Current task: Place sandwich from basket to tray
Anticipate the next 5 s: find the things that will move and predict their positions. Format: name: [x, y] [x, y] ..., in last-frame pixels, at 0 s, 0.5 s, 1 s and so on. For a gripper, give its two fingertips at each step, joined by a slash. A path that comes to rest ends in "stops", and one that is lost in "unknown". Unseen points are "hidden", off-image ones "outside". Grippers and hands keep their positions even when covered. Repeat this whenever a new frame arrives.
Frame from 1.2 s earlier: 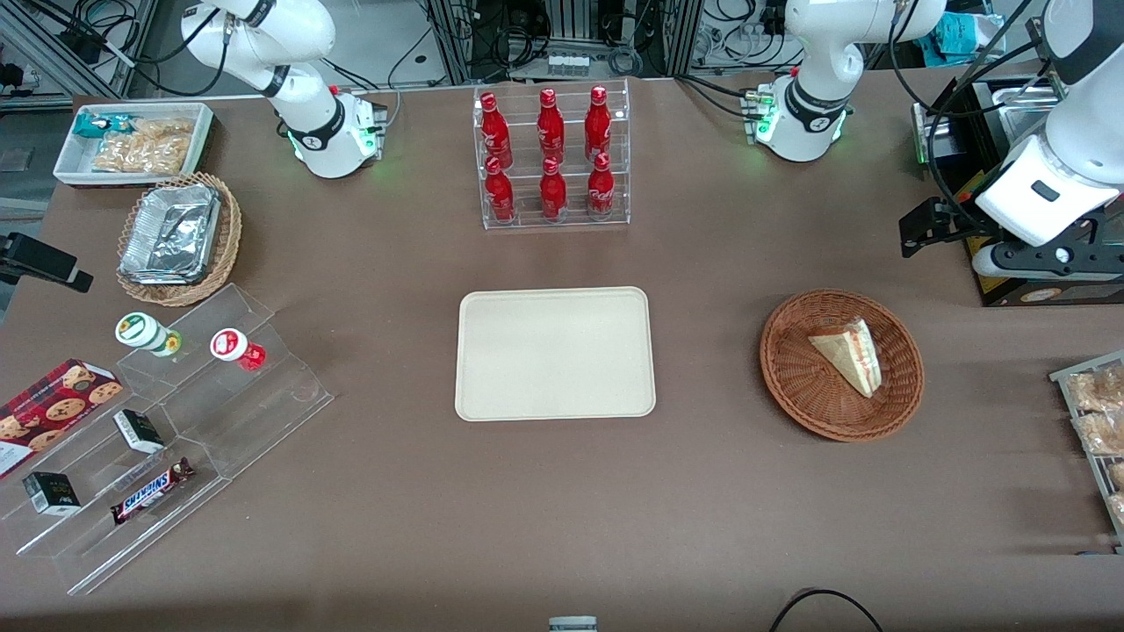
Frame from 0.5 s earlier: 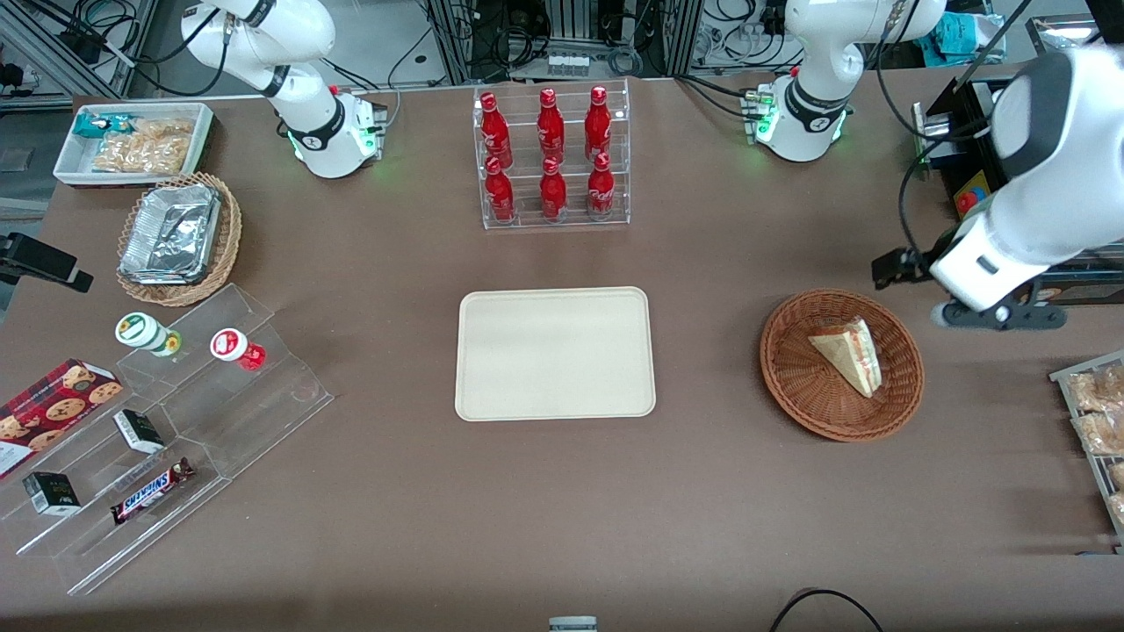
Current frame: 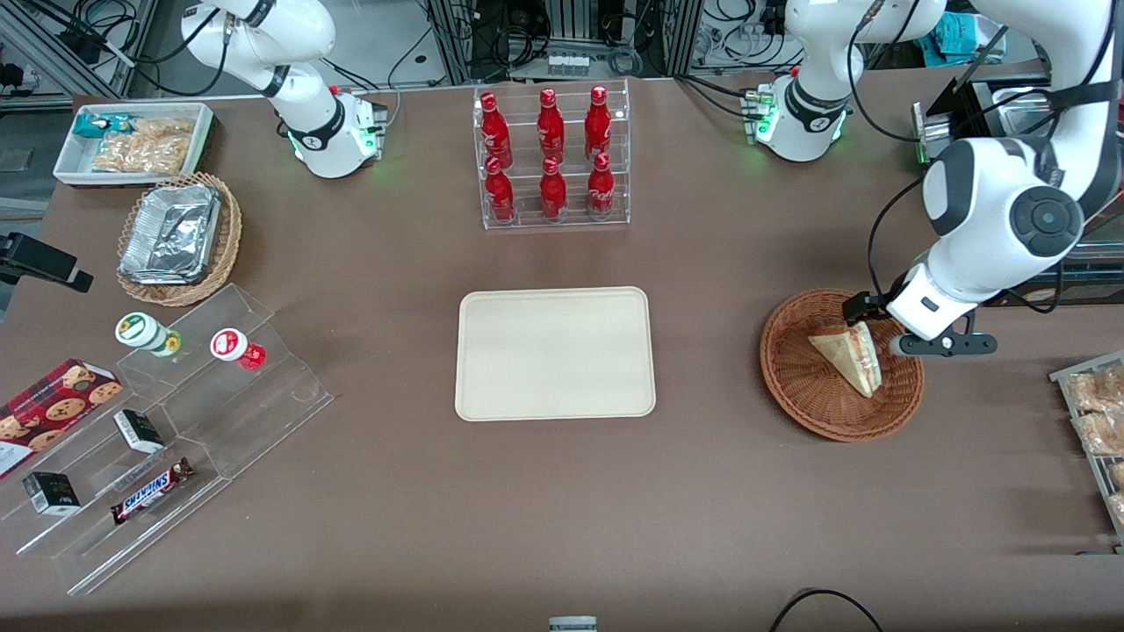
wrapped triangular sandwich: [850, 355] [850, 355] [850, 355] [850, 355] [846, 356] [733, 358] [606, 363] [585, 358] [563, 354] stops
gripper: [852, 322]/[906, 321] [849, 336]/[891, 315] [844, 361]/[869, 326] [837, 351]/[854, 327] [842, 343]/[848, 335] [724, 337]/[731, 333] [598, 340]/[605, 338] [556, 333]/[564, 332] [554, 332]/[564, 330] [533, 334]/[576, 324] [622, 342]/[671, 322]

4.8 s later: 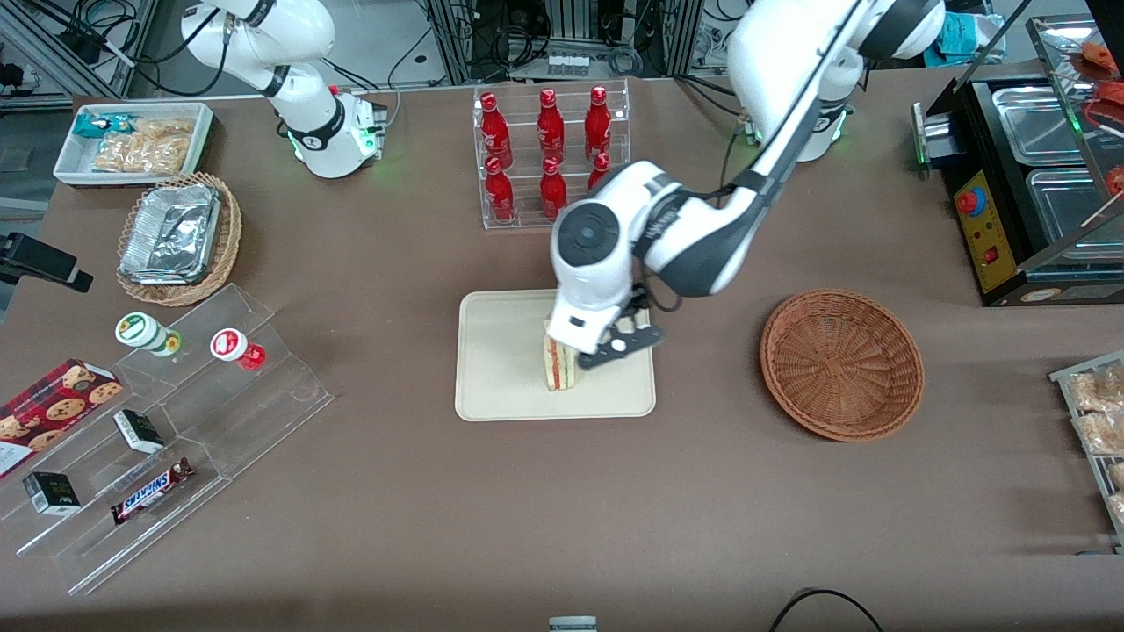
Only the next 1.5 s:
gripper: [579, 336]/[628, 317] [691, 338]/[744, 321] [799, 285]/[860, 276] [883, 255]/[950, 251]

